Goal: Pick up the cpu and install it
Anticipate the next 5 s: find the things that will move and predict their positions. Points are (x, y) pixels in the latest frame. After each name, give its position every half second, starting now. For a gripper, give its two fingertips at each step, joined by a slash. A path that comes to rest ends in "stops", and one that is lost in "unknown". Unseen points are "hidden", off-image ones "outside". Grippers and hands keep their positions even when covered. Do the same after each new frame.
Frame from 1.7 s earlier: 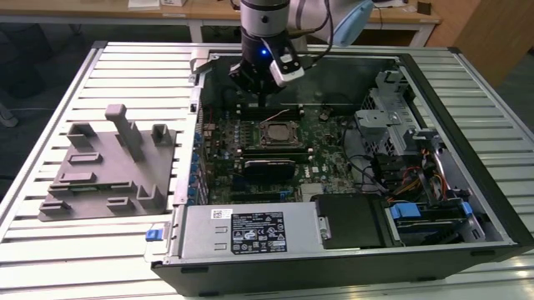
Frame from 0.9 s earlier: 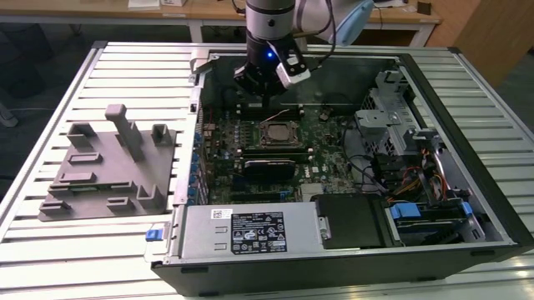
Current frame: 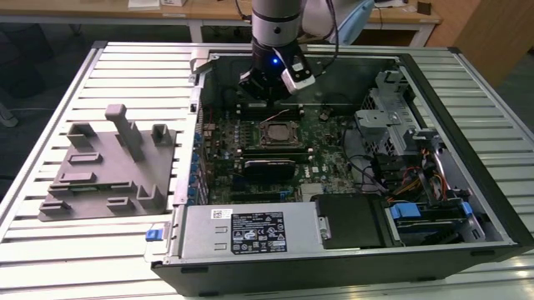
gripper: (269, 114)/(268, 114) (272, 115)/(272, 115) (275, 115)/(274, 115) (276, 114)/(276, 114) (278, 114)/(278, 114) (279, 115)/(279, 115) (281, 117)/(280, 117) (282, 118)/(282, 118) stops

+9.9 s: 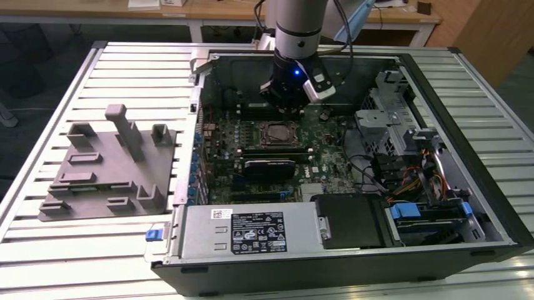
gripper: (285, 122)/(285, 122) (286, 122)/(285, 122) (286, 123)/(286, 123) (286, 125)/(286, 125) (287, 121)/(286, 121) (287, 120)/(287, 120) (288, 125)/(288, 125) (288, 126)/(288, 126) (288, 126)/(288, 126) (289, 131)/(289, 131) (290, 135)/(290, 135)

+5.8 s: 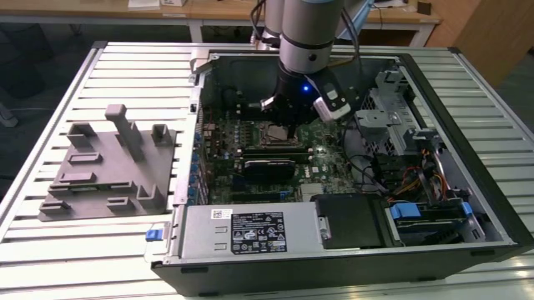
metal CPU socket lever: (294, 137) (291, 137) (288, 138) (285, 138) (284, 139) (283, 140) (282, 141) stops
gripper: (289, 138)/(288, 138) (286, 142)/(286, 142) (279, 143)/(279, 143) (276, 144)/(275, 144) (275, 146)/(274, 146) (274, 145)/(274, 145) (273, 148)/(273, 148) (268, 148)/(268, 148) stops

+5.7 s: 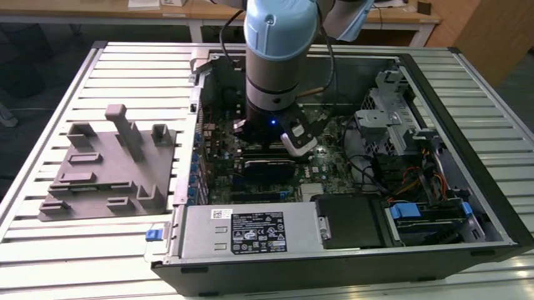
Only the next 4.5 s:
gripper: (264, 151)/(264, 151) (263, 151)/(262, 151) (262, 149)/(261, 149) (261, 148)/(261, 148) (261, 147)/(260, 147) (260, 148)/(259, 148) (259, 148)/(259, 148) (260, 145)/(259, 145) (260, 142)/(259, 142) (260, 140)/(260, 140)

